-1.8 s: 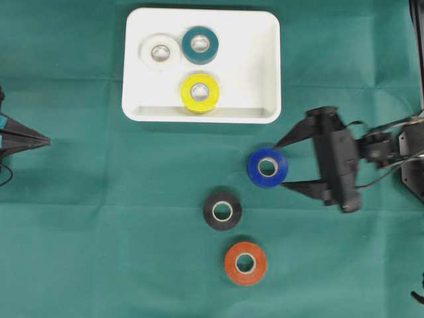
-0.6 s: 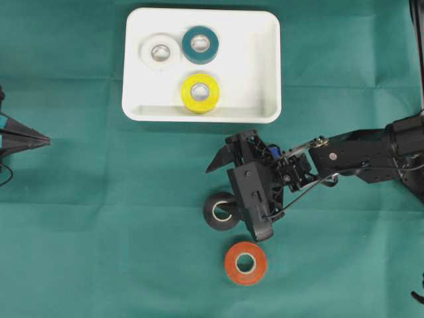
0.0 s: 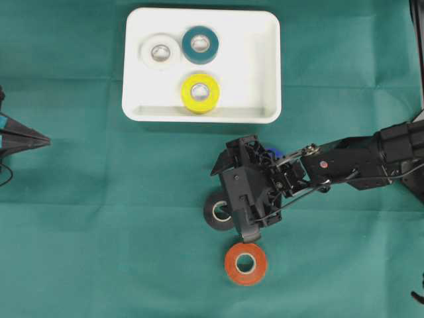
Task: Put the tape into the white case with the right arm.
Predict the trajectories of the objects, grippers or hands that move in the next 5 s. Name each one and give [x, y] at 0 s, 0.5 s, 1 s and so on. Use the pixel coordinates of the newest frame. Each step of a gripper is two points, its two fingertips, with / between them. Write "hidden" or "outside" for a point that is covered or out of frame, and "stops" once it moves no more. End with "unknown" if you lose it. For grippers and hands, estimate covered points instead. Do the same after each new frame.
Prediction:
black tape roll: [223, 211] [219, 211] [217, 203] [217, 201] [201, 201] [185, 201] [172, 178] [165, 121] [160, 85] stops
robot's right gripper: [227, 207]/[221, 172] [218, 204]/[213, 173] [217, 191]/[216, 186] [219, 188]/[218, 184] [220, 182]/[220, 178] [188, 188]/[187, 183] [176, 165]/[176, 161] [167, 89]/[168, 85] [167, 73]/[168, 69] [163, 91]/[172, 55] [170, 93]/[177, 61]

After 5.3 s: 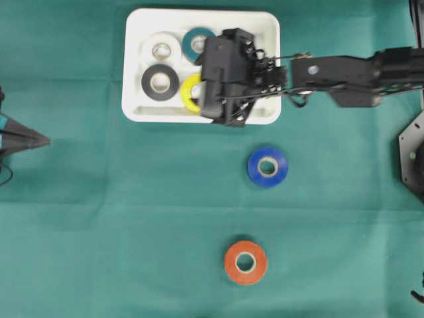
robot's right gripper: [196, 97]/[203, 65] [247, 110]/[254, 78] [285, 123]/[291, 91] [302, 129]/[308, 97] [304, 154]/[304, 121] [309, 183]/[304, 150] [306, 184]/[301, 151] [282, 206]/[274, 173] [255, 243]/[243, 210] [246, 258]/[233, 226] [246, 255]/[234, 224]

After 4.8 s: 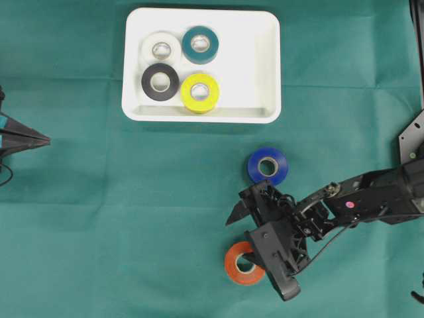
red tape roll: [245, 263] [245, 263] [241, 256] [240, 252] [239, 248] [237, 218] [232, 151] [228, 83] [235, 62] [239, 50] [237, 52]
robot's right gripper: [248, 255]/[235, 224] [243, 256]/[231, 226] [236, 246]/[234, 240] [236, 245]/[235, 240] [240, 235]/[238, 230] [234, 216]/[233, 211] [224, 148]/[225, 143] [236, 73]/[237, 69] [250, 38]/[252, 34] [248, 38]/[252, 32] [252, 58]/[267, 29]

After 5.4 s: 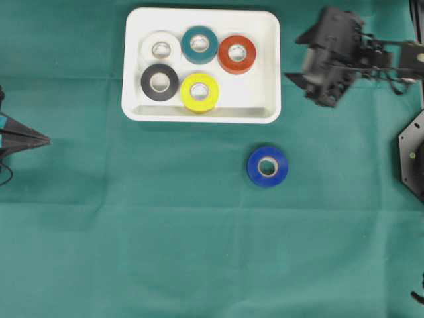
blue tape roll: [268, 167] [268, 167] [268, 167] [268, 167] [268, 167] [268, 167] [268, 167] [268, 167] [266, 165] [261, 162] [255, 148]
robot's right gripper: [290, 75]/[304, 45] [335, 98]/[348, 67] [338, 145]/[342, 110] [342, 170]/[340, 135] [327, 181]/[322, 146] [291, 189]/[286, 154] [288, 190]/[283, 157] [276, 194]/[271, 162] [272, 184]/[270, 172] [269, 180]/[269, 175] [265, 171]/[265, 166]

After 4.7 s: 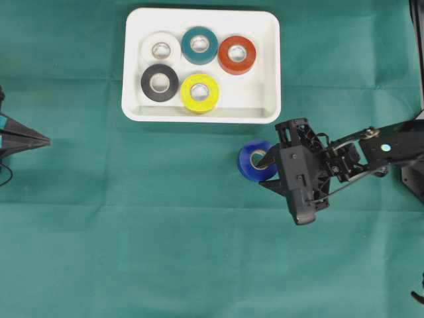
blue tape roll: [258, 160] [253, 139] [252, 104] [252, 89] [243, 91] [238, 90] stops
robot's right gripper: [266, 177]/[265, 172] [261, 168]/[261, 163] [256, 110]/[257, 105] [256, 104]/[257, 99] [257, 115]/[263, 84] [294, 118]/[301, 86] [344, 122]/[351, 90] [357, 121]/[365, 90] [354, 147]/[356, 114] [357, 152]/[358, 119] [359, 153]/[359, 119]

